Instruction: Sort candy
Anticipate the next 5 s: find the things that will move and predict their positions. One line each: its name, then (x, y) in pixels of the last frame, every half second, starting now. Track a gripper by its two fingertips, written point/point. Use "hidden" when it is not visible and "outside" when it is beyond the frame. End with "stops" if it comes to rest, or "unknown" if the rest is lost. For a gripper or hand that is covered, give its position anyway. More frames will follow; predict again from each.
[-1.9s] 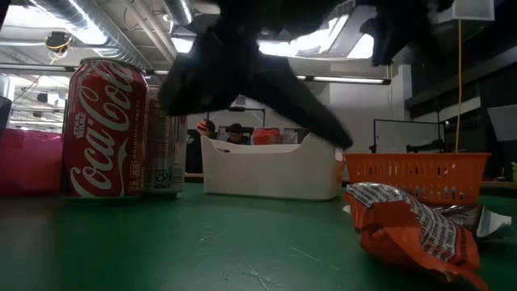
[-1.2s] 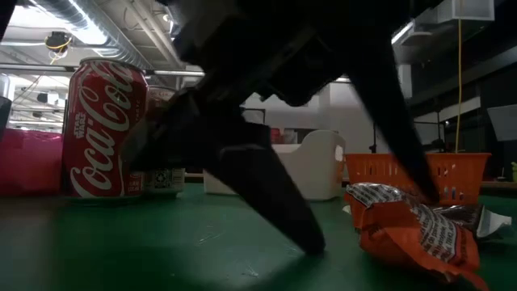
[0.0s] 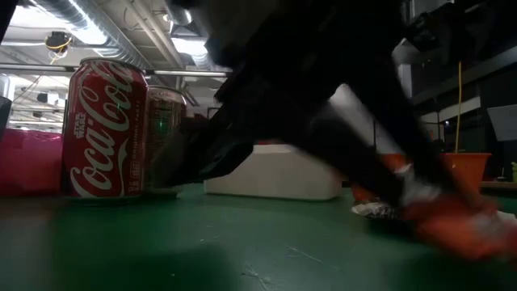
orange candy packet: (457, 218) (483, 131) (469, 95) (456, 77) (449, 66) hidden hidden hidden hidden hidden hidden
robot's left gripper: (439, 226)/(445, 224) (493, 133)/(498, 130) (464, 100)/(467, 99) (441, 70)/(443, 69) (447, 58)/(449, 57) (452, 57)/(461, 54) (441, 62)/(476, 48) (441, 62)/(476, 49) (420, 97)/(452, 85) (372, 165)/(403, 156) (372, 166)/(403, 156)
robot's right gripper: (483, 63)/(453, 72) (479, 29)/(446, 51) (472, 28)/(442, 52) (468, 25)/(441, 50) (453, 35)/(442, 45) (450, 39)/(449, 40) outside outside outside outside outside

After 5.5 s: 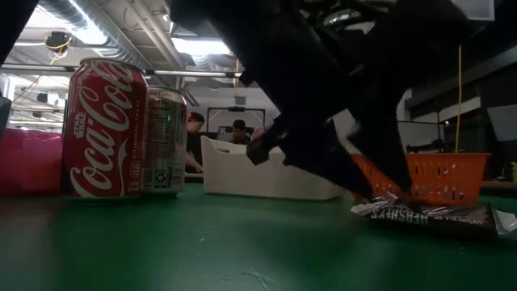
small silver and brown candy: (385, 204) (378, 207) (374, 209) (393, 173) (410, 78) hidden hidden hidden hidden hidden hidden
robot's left gripper: (374, 191)/(406, 184) (352, 221)/(382, 222) (362, 220)/(369, 220) (376, 191)/(382, 190) (426, 83)/(434, 79) (376, 7)/(381, 0) outside outside outside outside outside

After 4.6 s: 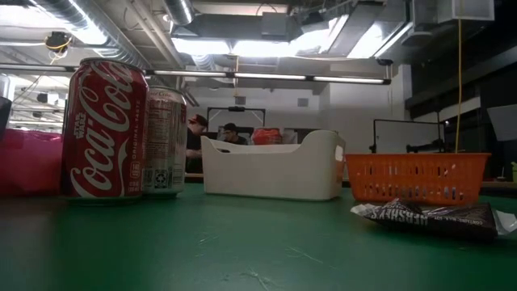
brown Hershey's chocolate bar: (436, 219) (436, 219) (436, 219) (436, 219) (436, 219) (436, 219) (435, 219) (427, 217) (415, 213) hidden hidden
robot's right gripper: outside outside outside outside/(473, 111) (450, 83)/(425, 117) (412, 115)/(397, 145) (424, 216)/(404, 216) (422, 236)/(407, 231) (413, 233)/(407, 230) (420, 158)/(411, 163) outside

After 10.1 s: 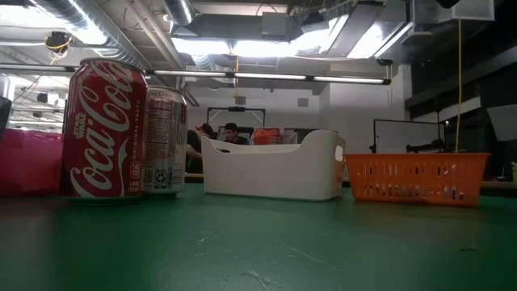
robot's left gripper: outside outside outside outside outside outside outside outside outside outside (165, 9)/(165, 9)
robot's right gripper: outside outside outside outside outside outside/(378, 6) outside/(385, 5) outside/(387, 2) outside outside (409, 24)/(409, 25)

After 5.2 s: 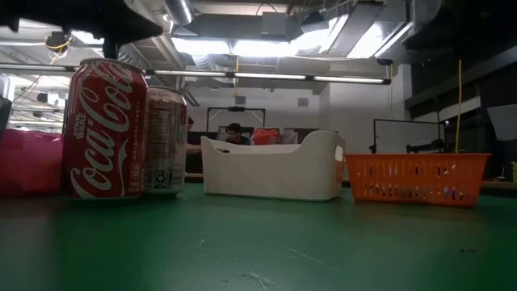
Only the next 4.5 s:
robot's left gripper: (163, 28)/(163, 28) (152, 48)/(152, 48) (146, 50)/(146, 50) (140, 82)/(140, 82) (134, 86)/(134, 86) (139, 90)/(139, 90) stops
robot's right gripper: (406, 47)/(406, 47) (408, 60)/(408, 60) (407, 61)/(407, 61) (407, 61)/(407, 61) (406, 61)/(407, 61) (407, 61)/(407, 61) (403, 74)/(403, 74) (396, 100)/(396, 100) (400, 106)/(400, 107) (408, 77)/(408, 77)

